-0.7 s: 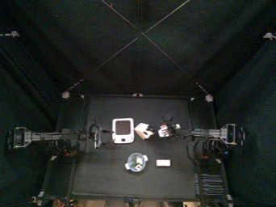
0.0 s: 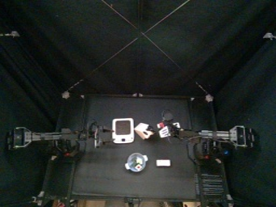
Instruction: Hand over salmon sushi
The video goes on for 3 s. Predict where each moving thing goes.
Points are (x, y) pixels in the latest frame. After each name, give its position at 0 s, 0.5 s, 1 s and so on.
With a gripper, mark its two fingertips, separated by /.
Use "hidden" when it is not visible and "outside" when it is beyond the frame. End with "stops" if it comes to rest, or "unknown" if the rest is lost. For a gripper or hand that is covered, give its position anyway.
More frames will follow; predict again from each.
salmon sushi: (161, 125) (154, 127) (147, 133) (137, 140) (132, 145) (130, 147) (128, 150)
left gripper: (114, 140)/(114, 131) (114, 140)/(114, 131) (116, 144)/(116, 134) (118, 149)/(119, 140) (120, 153)/(122, 143) (123, 154)/(125, 144) (126, 155)/(128, 145)
right gripper: (162, 128)/(160, 124) (155, 129)/(156, 125) (147, 136)/(148, 131) (137, 142)/(139, 138) (132, 147)/(134, 143) (131, 150)/(133, 145) (129, 152)/(131, 148)

